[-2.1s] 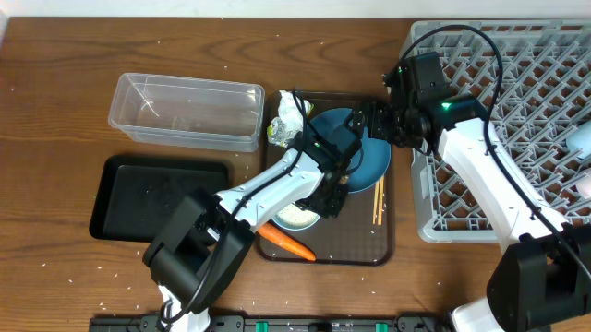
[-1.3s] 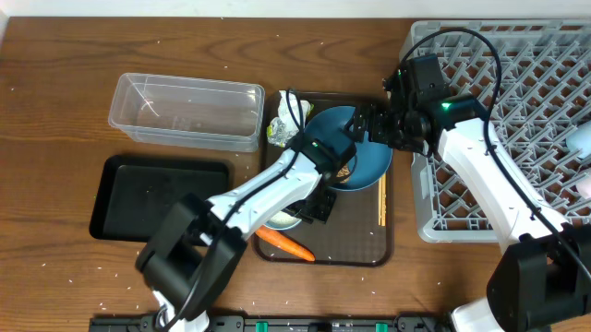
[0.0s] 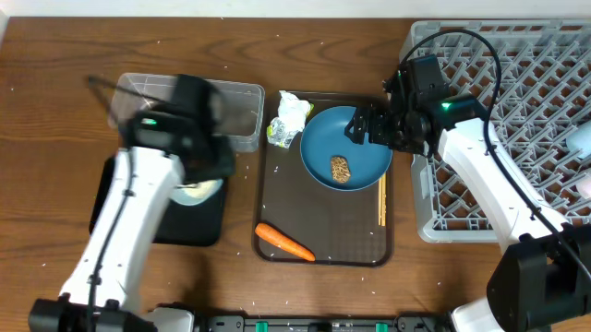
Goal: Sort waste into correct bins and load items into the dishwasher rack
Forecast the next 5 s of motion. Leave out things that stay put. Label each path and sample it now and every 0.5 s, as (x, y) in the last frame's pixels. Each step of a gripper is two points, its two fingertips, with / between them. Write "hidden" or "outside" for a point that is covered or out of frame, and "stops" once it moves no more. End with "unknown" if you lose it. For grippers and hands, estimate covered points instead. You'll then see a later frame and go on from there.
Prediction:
light blue bowl: (194, 179) (162, 173) (172, 186) (171, 187) (176, 188) (185, 191) (195, 193) (196, 192) (191, 188) (189, 192) (190, 204)
white rice: (196, 184) (157, 187) (166, 213) (167, 220) (168, 221) (169, 221) (170, 221) (169, 221) stops
robot's left gripper: (216, 167)/(218, 167) (165, 161)/(165, 160) (165, 186)/(165, 186) (161, 183)/(161, 182) (165, 188)/(165, 188) (176, 191)/(176, 191) (187, 195)/(188, 195) (197, 195)/(201, 193) (204, 194)/(209, 193) (202, 201)/(210, 199) (184, 193)/(194, 189)

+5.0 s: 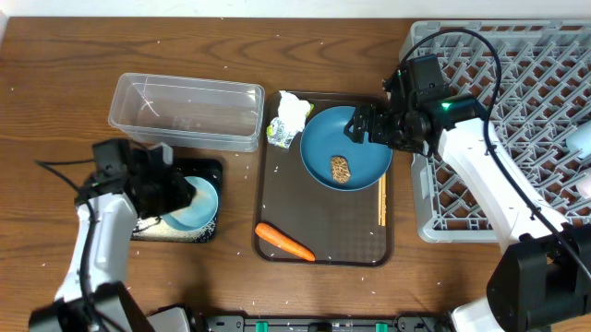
light blue bowl: (190, 204) (188, 203) (178, 200) (175, 201) (176, 201) (175, 200) (172, 199) (171, 195) (175, 183) stops
robot's left gripper: (184, 193)/(194, 189) (172, 201)/(178, 198) (151, 198)/(158, 195) (189, 184)/(205, 181) (196, 194)/(211, 192) (197, 198)/(204, 197) (198, 194)/(201, 194) (197, 200)/(198, 200) (196, 167)/(197, 167) (171, 168)/(171, 168) (173, 181)/(173, 181)

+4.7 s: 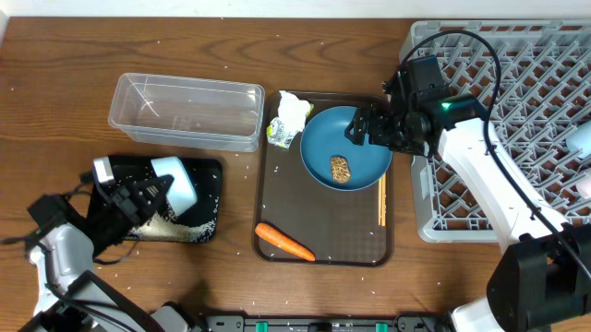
light blue bowl: (175, 184) (172, 183) (160, 180) (139, 183) (135, 179) (160, 172) (167, 176) (167, 177) (166, 175) (168, 157) (205, 123)
white rice: (163, 219) (163, 219) (162, 217) (159, 211) (159, 209) stops
robot's left gripper: (171, 178)/(171, 178) (171, 180)/(172, 180) (158, 178)/(158, 178) (129, 171)/(129, 170) (126, 165)/(126, 165) (154, 160)/(154, 160) (161, 166)/(161, 166) (163, 172)/(163, 172) (159, 168)/(159, 167) (159, 160)/(159, 160) (192, 118)/(193, 118)
robot's right gripper: (348, 133)/(388, 142) (348, 132)/(388, 141) (348, 132)/(388, 141) (348, 133)/(388, 142) (348, 132)/(388, 141) (348, 132)/(388, 141) (348, 133)/(388, 142) (348, 133)/(388, 142) (348, 133)/(388, 142) (348, 132)/(388, 141) (393, 107)/(433, 123)

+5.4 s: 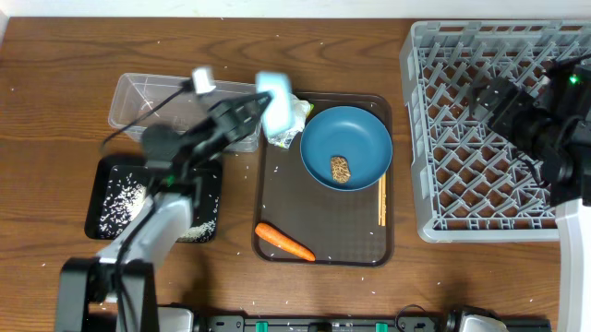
light blue bowl: (275, 103) (372, 75) (431, 89) (459, 77) (480, 61) (487, 92) (491, 103) (495, 106) (501, 109) (509, 110) (511, 113)
robot's left gripper: (270, 93)/(270, 93) (387, 44)/(387, 44) (437, 80)/(438, 80) (466, 59)/(466, 59) (473, 51)/(473, 50) (502, 88)/(503, 87) (504, 87)/(505, 86) (514, 93)/(515, 92) (517, 88)/(519, 86) (517, 88)/(518, 88) (516, 93)/(517, 92)
robot's right gripper: (471, 90)/(511, 117) (481, 98)/(520, 129) (501, 101)/(536, 137) (510, 101)/(544, 140) (557, 101)/(584, 148) (555, 103)/(582, 150) (553, 106)/(580, 153) (551, 109)/(580, 155) (550, 111)/(579, 157) stops

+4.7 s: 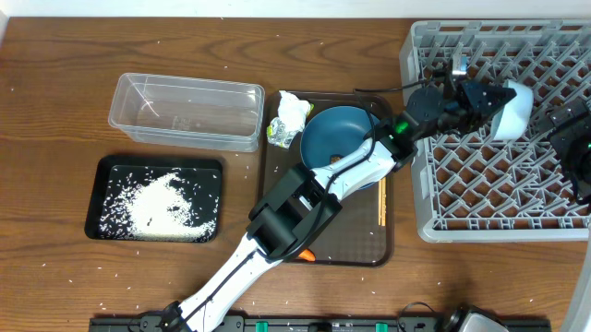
light blue bowl: (512, 111) (511, 115) (488, 94) (492, 58) (495, 52) stops
robot's left gripper: (516, 90)/(516, 90) (516, 93)/(517, 93) (483, 75)/(484, 74) (455, 64)/(461, 49) (452, 79)/(460, 71) (381, 76)/(397, 67) (251, 82)/(286, 78) (200, 98)/(249, 92) stops
robot's right gripper: (548, 113)/(577, 159) (546, 116)/(575, 162) (546, 116)/(575, 162) (546, 116)/(575, 162) (534, 109)/(568, 145) (492, 89)/(518, 105) (500, 59)/(521, 79) (515, 64)/(526, 88) (508, 71)/(511, 75) (524, 75)/(524, 75) (523, 62)/(536, 73)

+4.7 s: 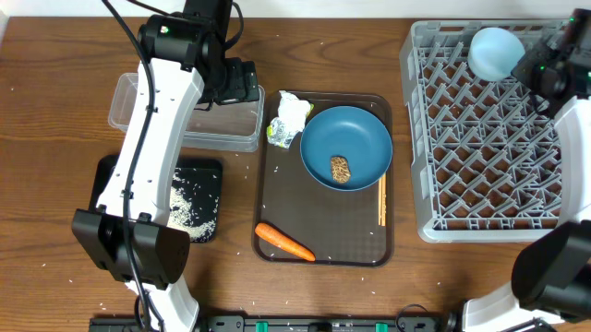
light blue bowl: (496, 53) (496, 53) (496, 54) (500, 55) (493, 55) (505, 64) (518, 77) (504, 76) (508, 73) (505, 78) (503, 78)
robot's right gripper: (536, 67)/(536, 67) (534, 50)/(550, 72) (510, 67)/(517, 85) (501, 79)/(501, 81) (503, 75)/(503, 75) (519, 72)/(519, 72) (555, 90)/(555, 90) (530, 68)/(530, 68) (523, 62)/(523, 62) (526, 65)/(526, 65) (518, 69)/(518, 69)

